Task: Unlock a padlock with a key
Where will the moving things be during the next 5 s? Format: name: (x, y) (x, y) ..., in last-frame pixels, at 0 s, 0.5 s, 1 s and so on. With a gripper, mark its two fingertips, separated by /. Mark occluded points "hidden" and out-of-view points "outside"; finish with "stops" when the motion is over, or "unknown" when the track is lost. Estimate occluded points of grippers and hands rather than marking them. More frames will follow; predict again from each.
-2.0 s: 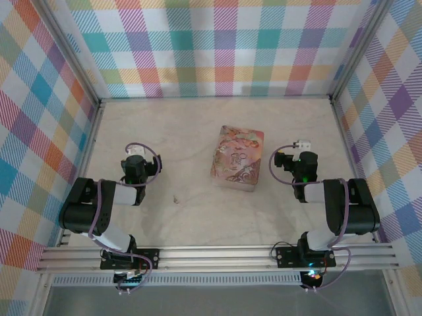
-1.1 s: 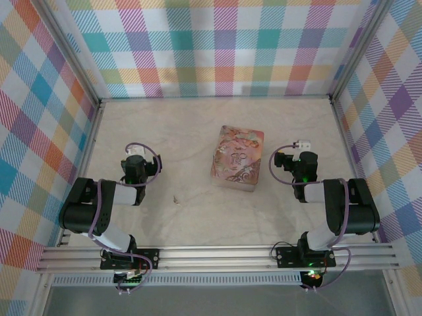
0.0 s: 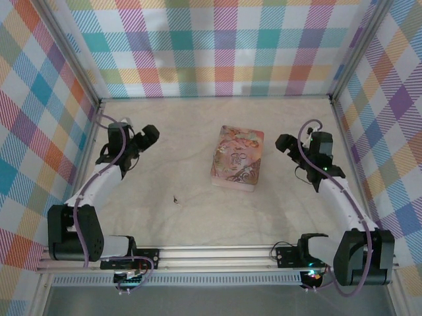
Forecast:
pink illustrated tin box: (237, 158) (237, 158) (232, 160) (223, 163) (223, 163) (220, 165) (216, 168) (216, 164) (220, 158) stops
small blue padlock: (214, 158) (214, 158) (208, 162) (198, 169) (198, 169) (199, 175) (203, 186) (214, 186) (219, 180) stops
robot's left gripper: (140, 140)/(155, 130) (164, 158)/(180, 150) (162, 159)/(179, 151) (171, 136)/(187, 129) (196, 127)/(209, 122) (205, 135)/(217, 133) (192, 151)/(203, 149) (185, 162)/(195, 159) (190, 158)/(201, 155) (191, 154)/(206, 150) (181, 148)/(198, 143)
robot's right gripper: (281, 138)/(298, 148) (262, 136)/(276, 145) (237, 124)/(251, 132) (233, 131)/(250, 135) (247, 168)/(264, 175) (239, 182)/(254, 190) (234, 171)/(248, 177) (232, 152)/(245, 157) (234, 143)/(248, 147) (235, 141)/(251, 145) (238, 136)/(256, 140)

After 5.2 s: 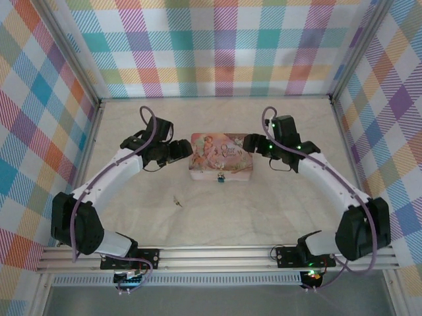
robot's left gripper: (173, 155)/(189, 151) (164, 187)/(176, 184) (172, 195)/(182, 193) (174, 200)/(181, 198) (176, 199)/(177, 199) (179, 171)/(179, 171) (198, 143)/(199, 143) (213, 139)/(213, 139) stops
robot's right gripper: (245, 141)/(262, 144) (227, 173)/(241, 170) (213, 200)/(225, 192) (214, 199)/(226, 190) (214, 197)/(226, 188) (220, 191)/(234, 182) (238, 164)/(255, 161) (231, 151)/(242, 149) (218, 147)/(226, 146) (213, 147)/(220, 146) (213, 147)/(216, 146)

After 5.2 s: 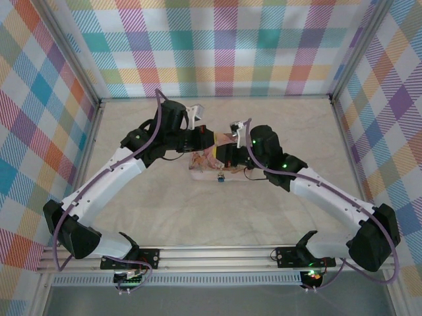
small silver keys: hidden hidden hidden hidden hidden (226, 164) (224, 161) (222, 158) (221, 158) stops
robot's left gripper: (215, 138)/(216, 138) (209, 139)/(210, 139) (201, 138)/(211, 136) (205, 155)/(216, 153) (212, 152)/(220, 150) (219, 154)/(223, 147) (224, 153)/(225, 144) stops
robot's right gripper: (214, 147)/(214, 147) (224, 154)/(224, 154) (227, 153)/(227, 153) (236, 171)/(236, 171) (233, 169)/(233, 169) (227, 160)/(227, 160) (216, 148)/(216, 148) (216, 153)/(216, 153) (217, 155)/(217, 155) (218, 160)/(218, 160) (217, 166)/(218, 166)

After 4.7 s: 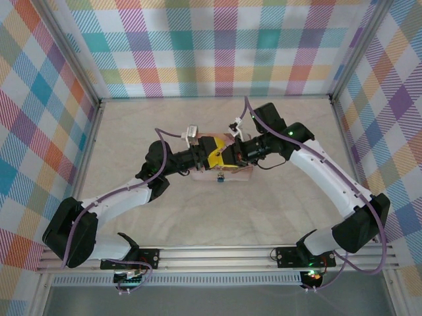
small silver keys: (219, 155) (217, 160) (217, 163) (219, 164) (218, 160) (217, 157) (215, 159) (215, 161) (215, 165) (218, 167) hidden
robot's left gripper: (225, 151)/(225, 143) (225, 151)/(226, 145) (225, 150)/(226, 148) (223, 155)/(224, 147) (218, 157)/(220, 144) (219, 155)/(219, 145) (220, 154)/(220, 146) (220, 153)/(220, 150) (220, 154)/(220, 154) (216, 146)/(216, 146) (214, 133)/(214, 133)
robot's right gripper: (218, 162)/(218, 162) (218, 167)/(218, 167) (219, 168)/(219, 168) (220, 167)/(220, 167) (217, 158)/(217, 158) (215, 159)/(215, 159) (216, 165)/(216, 165) (218, 167)/(218, 167) (220, 171)/(220, 171) (225, 180)/(231, 179) (232, 150)/(237, 145)

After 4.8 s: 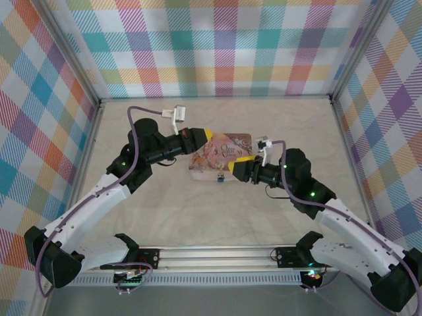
robot's left gripper: (211, 132)/(212, 132) (219, 131)/(219, 131) (224, 132)/(224, 132) (225, 129)/(225, 129) (223, 128)/(227, 129) (220, 128)/(224, 129) (216, 130)/(223, 131) (200, 133)/(210, 126) (196, 133)/(205, 122) (199, 132)/(204, 126) (202, 130)/(202, 129)
robot's right gripper: (229, 161)/(237, 158) (229, 139)/(232, 135) (222, 141)/(223, 137) (218, 141)/(218, 140) (219, 140)/(219, 140) (222, 144)/(222, 144) (224, 148)/(224, 147) (228, 139)/(228, 139) (211, 138)/(211, 138) (207, 136)/(207, 135) (207, 137)/(207, 137)

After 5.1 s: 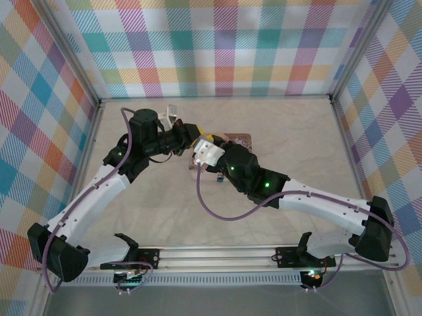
small silver keys: hidden hidden hidden (218, 139) (218, 140) (218, 140) (217, 140) (215, 140) (220, 145) (229, 151) hidden
robot's left gripper: (202, 130)/(203, 130) (199, 130)/(199, 130) (210, 128)/(210, 128) (216, 128)/(216, 128) (220, 131)/(220, 131) (219, 130)/(220, 130) (218, 130)/(218, 130) (217, 129)/(217, 129) (202, 130)/(209, 128) (186, 146)/(201, 140) (180, 161)/(199, 154)
robot's right gripper: (206, 139)/(209, 136) (217, 145)/(243, 130) (231, 141)/(240, 141) (225, 136)/(225, 137) (221, 133)/(221, 133) (221, 133)/(220, 133) (220, 133)/(219, 133) (217, 134)/(217, 134) (219, 138)/(219, 138) (240, 147)/(240, 147) (261, 150)/(261, 150)

